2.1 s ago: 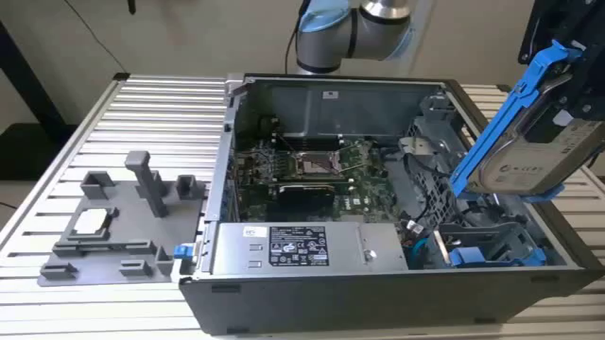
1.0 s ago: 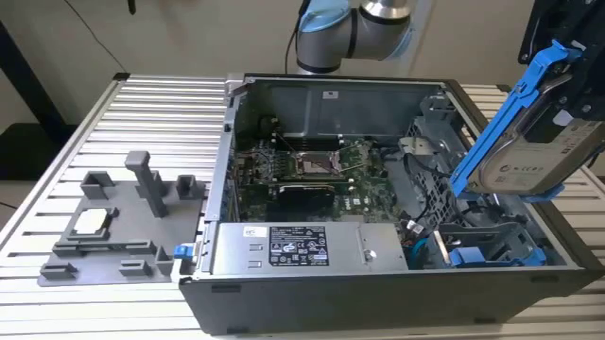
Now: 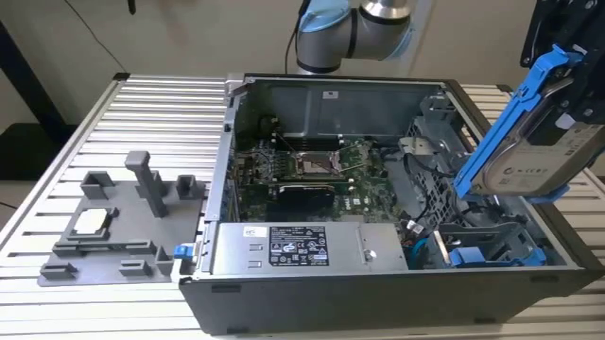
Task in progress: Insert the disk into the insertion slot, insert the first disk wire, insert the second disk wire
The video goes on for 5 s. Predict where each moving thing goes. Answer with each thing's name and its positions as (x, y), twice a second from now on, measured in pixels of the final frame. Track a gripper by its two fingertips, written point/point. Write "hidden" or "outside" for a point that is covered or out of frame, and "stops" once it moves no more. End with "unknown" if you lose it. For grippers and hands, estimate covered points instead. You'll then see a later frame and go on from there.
hard disk in blue caddy: (554, 134) (554, 140) (553, 146) (552, 153) (552, 159) (550, 164) (549, 168) (548, 173) (546, 178) (542, 182) (537, 187)
gripper: (522, 127)/(537, 144) (521, 134)/(535, 151) (520, 138)/(535, 156) (520, 144)/(535, 162) (519, 151)/(535, 169) (518, 156)/(534, 174) (518, 161)/(533, 179) (517, 166)/(533, 184) (516, 170)/(531, 189) (512, 176)/(527, 194) (508, 180)/(522, 198)

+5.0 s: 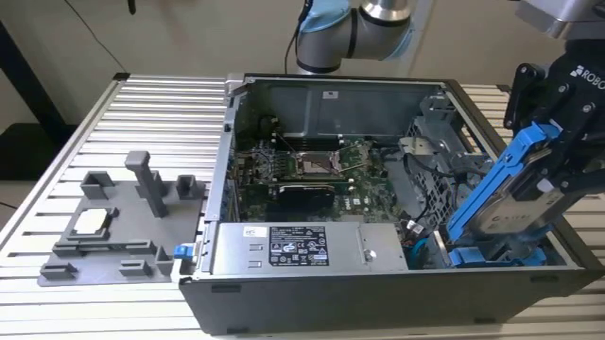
hard disk in blue caddy: (537, 187) (534, 190) (531, 193) (528, 195) (527, 196) (524, 198) (520, 202) (515, 206) (510, 212) (505, 217) (501, 221)
gripper: (508, 180)/(522, 198) (504, 183)/(518, 201) (501, 185)/(515, 203) (500, 186)/(513, 203) (500, 187)/(512, 205) (498, 189)/(511, 207) (495, 192)/(508, 210) (492, 197)/(503, 214) (488, 202)/(499, 219) (484, 207)/(495, 224) (481, 211)/(491, 228)

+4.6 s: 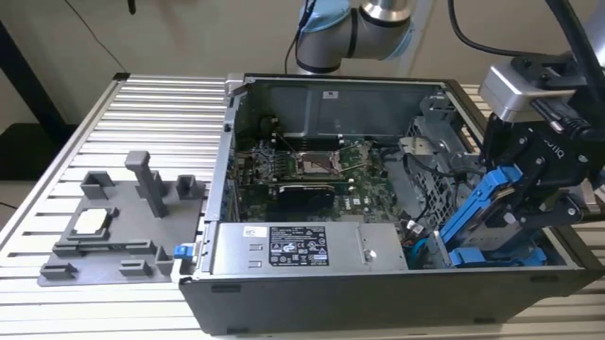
hard disk in blue caddy: (504, 218) (500, 222) (496, 226) (494, 229) (492, 231) (491, 232) (481, 244) (469, 261) stops
gripper: (484, 208)/(494, 225) (480, 212)/(490, 229) (477, 217)/(487, 233) (474, 220)/(484, 237) (472, 222)/(482, 239) (472, 222)/(482, 239) (471, 220)/(484, 242) (470, 217)/(485, 244) (472, 214)/(488, 241) (479, 205)/(496, 233) (486, 195)/(505, 223)

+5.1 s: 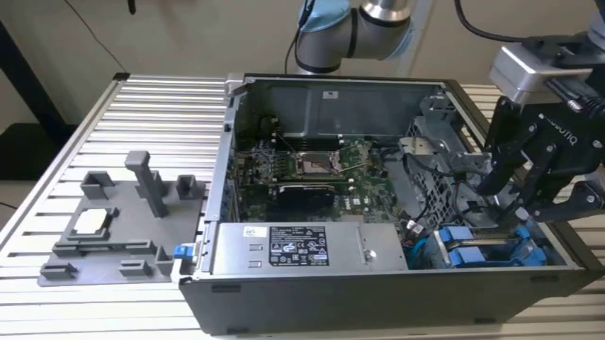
gripper: (488, 193)/(507, 221) (493, 186)/(512, 214) (493, 186)/(513, 214) (497, 186)/(516, 214) (501, 186)/(521, 214) (502, 186)/(522, 213) (502, 184)/(521, 210) (508, 181)/(527, 207) (513, 179)/(532, 205) (515, 178)/(535, 203) (516, 176)/(536, 201)

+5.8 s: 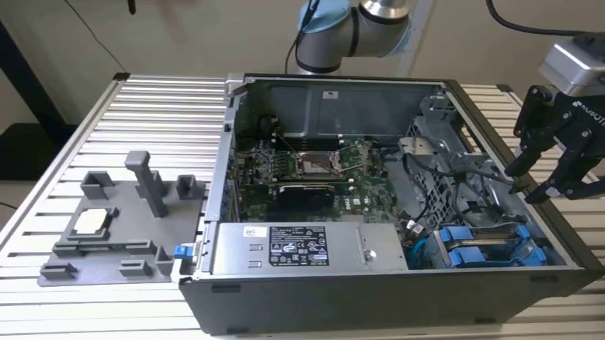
gripper: (513, 175)/(532, 200) (511, 176)/(530, 200) (511, 176)/(531, 200) (512, 176)/(533, 200) (513, 176)/(533, 199) (513, 176)/(533, 199) (513, 176)/(533, 199) (518, 183)/(527, 193) stops

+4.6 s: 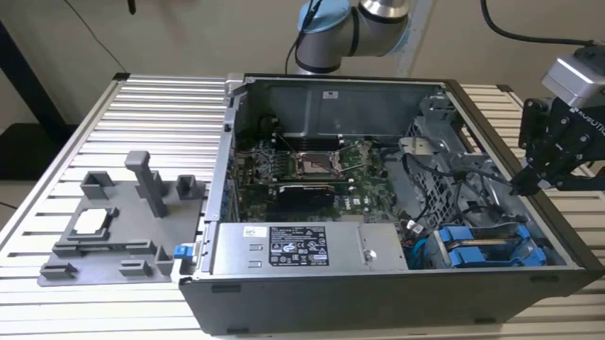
gripper: (520, 185)/(525, 191) (520, 185)/(525, 191) (517, 186)/(522, 192) (514, 188)/(519, 194) (511, 192)/(516, 198) (510, 196)/(515, 203) (510, 202)/(515, 208) (509, 207)/(515, 214) stops

